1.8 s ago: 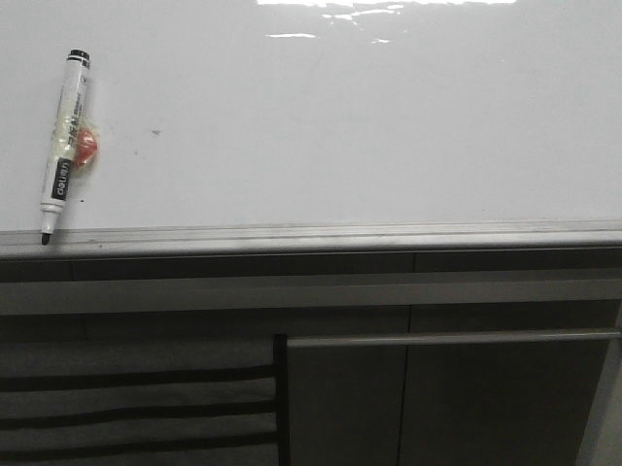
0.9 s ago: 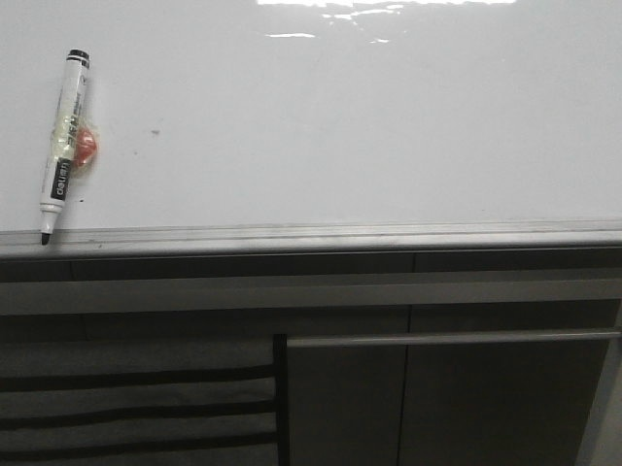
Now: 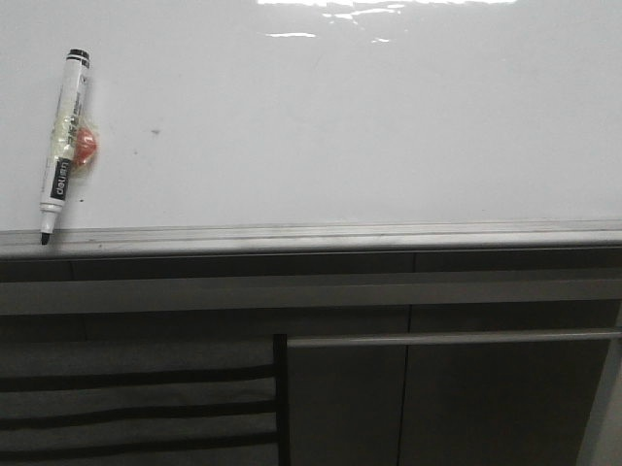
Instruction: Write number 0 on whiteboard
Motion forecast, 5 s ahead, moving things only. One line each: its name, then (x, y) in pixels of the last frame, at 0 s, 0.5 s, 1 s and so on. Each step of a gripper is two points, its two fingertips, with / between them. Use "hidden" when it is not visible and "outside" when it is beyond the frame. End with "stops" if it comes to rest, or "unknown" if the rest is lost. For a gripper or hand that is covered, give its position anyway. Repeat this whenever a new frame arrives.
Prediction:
white marker with taped red magnet: (65, 146) (65, 146) (65, 146) (65, 146) (65, 146) (69, 146) (142, 140) (258, 103) (295, 56) (286, 23) (275, 91)
left gripper: outside outside outside outside (47, 189)/(30, 181) (95, 183)/(74, 186) (150, 198)/(133, 194) (242, 182)/(219, 146) (270, 130)/(247, 75) (259, 80)/(238, 34) (124, 11)/(100, 2)

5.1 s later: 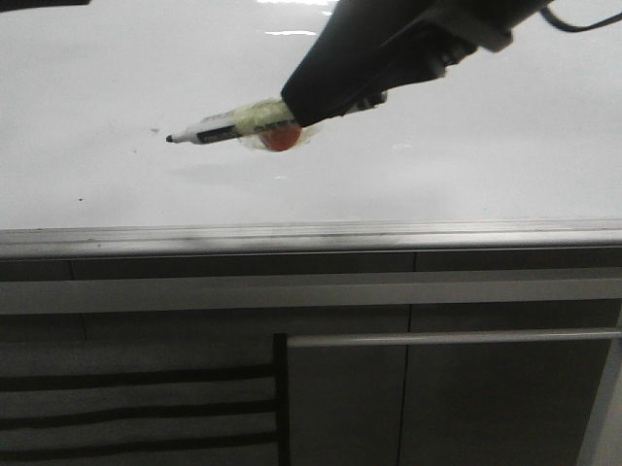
white marker with taped red magnet: (276, 118) (278, 30) (332, 158) (240, 81) (303, 134) (319, 169) (300, 133) (299, 123) (260, 66) (168, 21) (70, 36)
left gripper: (87, 1)/(63, 0) outside outside outside outside (224, 210)/(208, 109) (238, 212)/(223, 130) (234, 196)/(218, 142) (217, 144)/(195, 109) (158, 100)/(133, 83) (86, 98)/(70, 103)
right gripper: (293, 111)/(307, 101) (289, 31)/(299, 23) (349, 157)/(362, 147) (250, 79)/(263, 70) (323, 125)/(337, 112) (343, 156)/(358, 140) (327, 118)/(343, 104) (327, 105)/(344, 93) outside outside outside

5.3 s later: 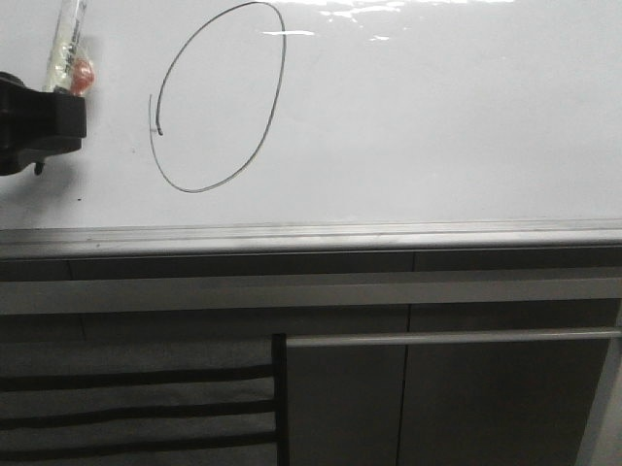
white marker with taped red magnet: (63, 66) (68, 62) (73, 57) stops
left gripper: (85, 116)/(76, 135) (96, 106)/(87, 129) (108, 96)/(98, 123) (90, 92)/(78, 112) (64, 89)/(50, 99) (44, 87)/(27, 89) outside outside outside outside outside

